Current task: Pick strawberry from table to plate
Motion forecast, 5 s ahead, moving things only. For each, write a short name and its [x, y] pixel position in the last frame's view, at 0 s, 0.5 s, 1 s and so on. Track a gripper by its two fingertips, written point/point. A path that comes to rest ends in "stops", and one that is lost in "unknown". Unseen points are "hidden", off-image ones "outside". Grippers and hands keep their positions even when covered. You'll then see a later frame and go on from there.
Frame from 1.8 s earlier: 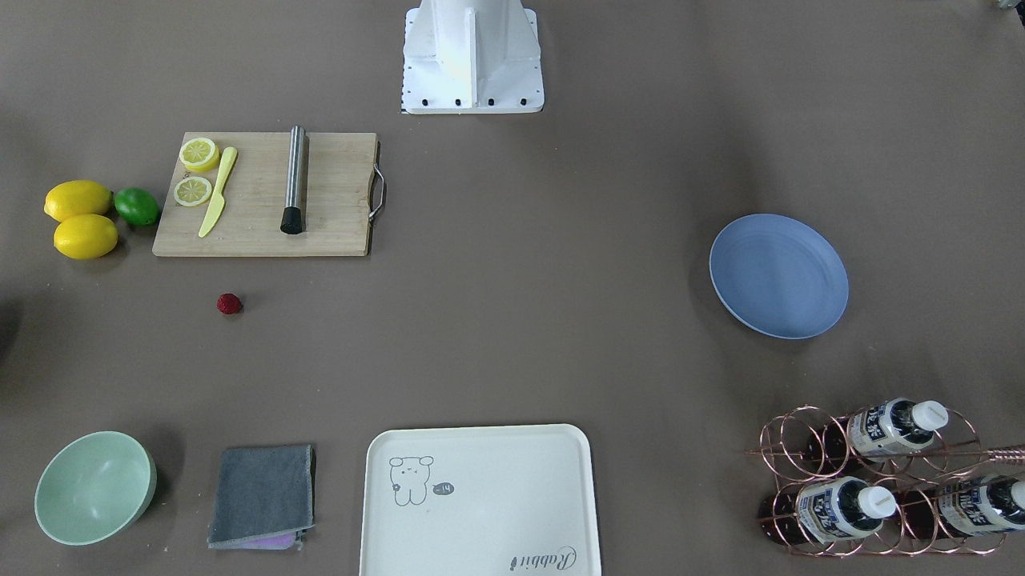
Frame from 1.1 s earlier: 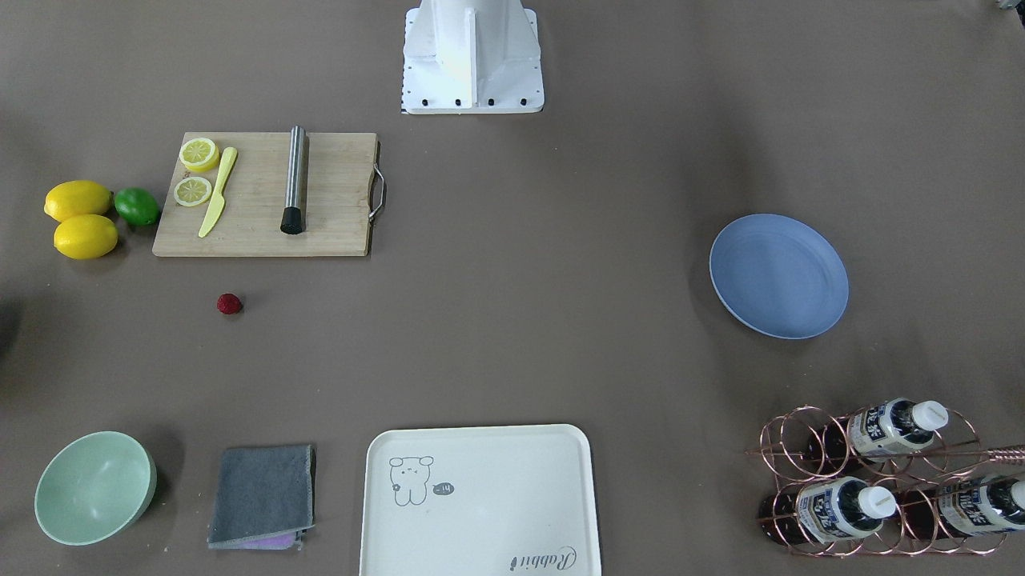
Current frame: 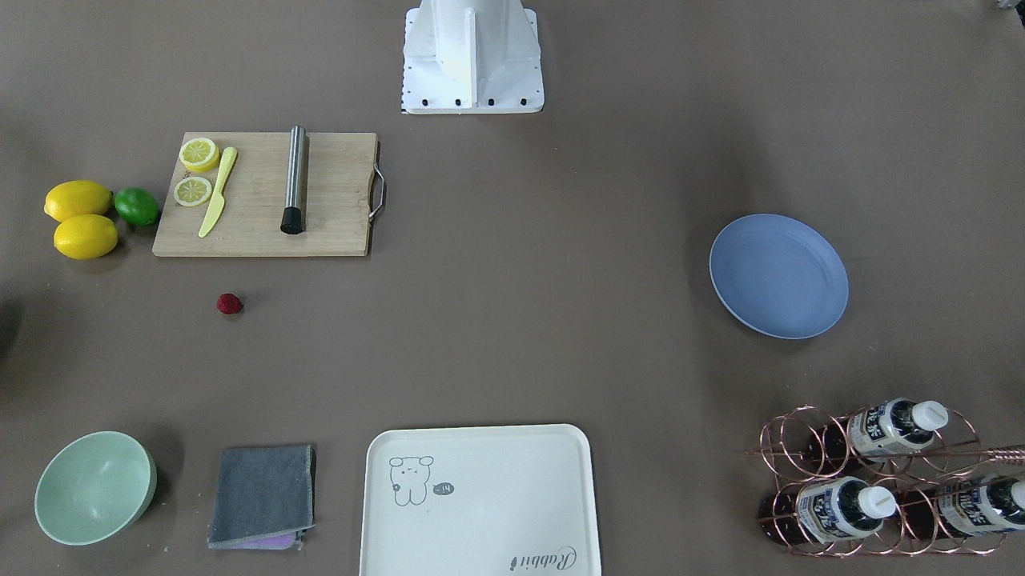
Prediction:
blue plate: [778, 275] [778, 275] [778, 275] [778, 275] [778, 275] [778, 275] [778, 275] [778, 275] [725, 283] [667, 292] [611, 299]
robot's left gripper: outside outside outside [1002, 308]/[946, 291] [913, 318]/[862, 306] [884, 315]/[839, 303] [873, 303]/[837, 293] [839, 292]/[812, 283] [820, 289]/[817, 288] [778, 292]/[775, 292] [664, 303]/[662, 302]
robot's right gripper: outside outside outside outside [20, 289]/outside [42, 292]/outside stops

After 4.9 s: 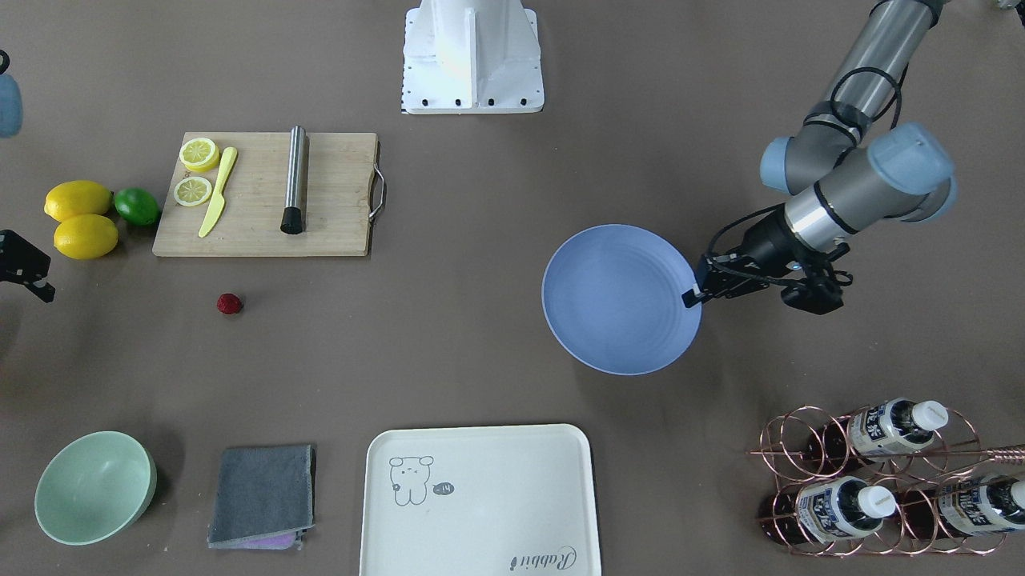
blue plate: [621, 299] [568, 299] [515, 299] [477, 299] stops
red strawberry: [229, 302] [229, 302] [229, 302] [229, 302] [229, 302] [229, 302] [229, 302] [229, 302] [229, 302] [234, 302] [252, 301]
robot's left gripper: [691, 302]/[689, 301] [581, 300]/[578, 300] [550, 295]/[547, 294] [569, 296]/[535, 289] [674, 304]/[627, 293] [887, 317]/[833, 301] outside outside outside stops
robot's right gripper: [48, 297]/outside [48, 297]/outside [49, 298]/outside [56, 298]/outside [109, 301]/[41, 314] [168, 303]/[104, 314] [196, 302]/[133, 312] [221, 303]/[160, 311] [246, 302]/[190, 308] [244, 307]/[210, 310] [256, 304]/[236, 306]

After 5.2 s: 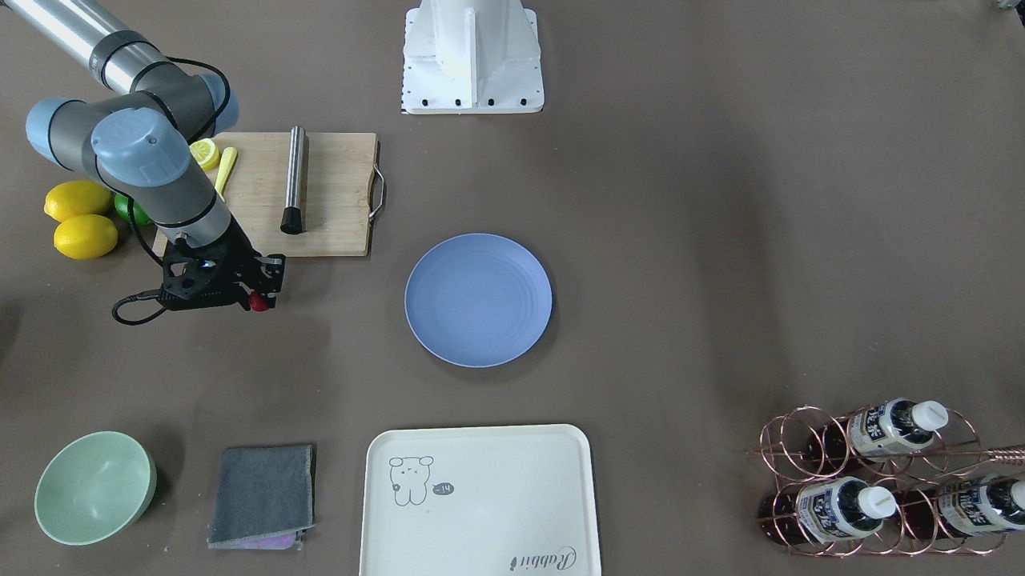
red strawberry: [258, 301] [364, 293] [417, 291] [466, 289] [479, 288] stops
robot's right gripper: [272, 305]/[252, 307] [372, 298]/[352, 299] [467, 301]/[448, 300] [487, 295]/[468, 294] [489, 294]/[468, 293] [505, 297]/[448, 296] [428, 303]/[362, 305] [221, 278]/[140, 287] [20, 249]/outside outside outside

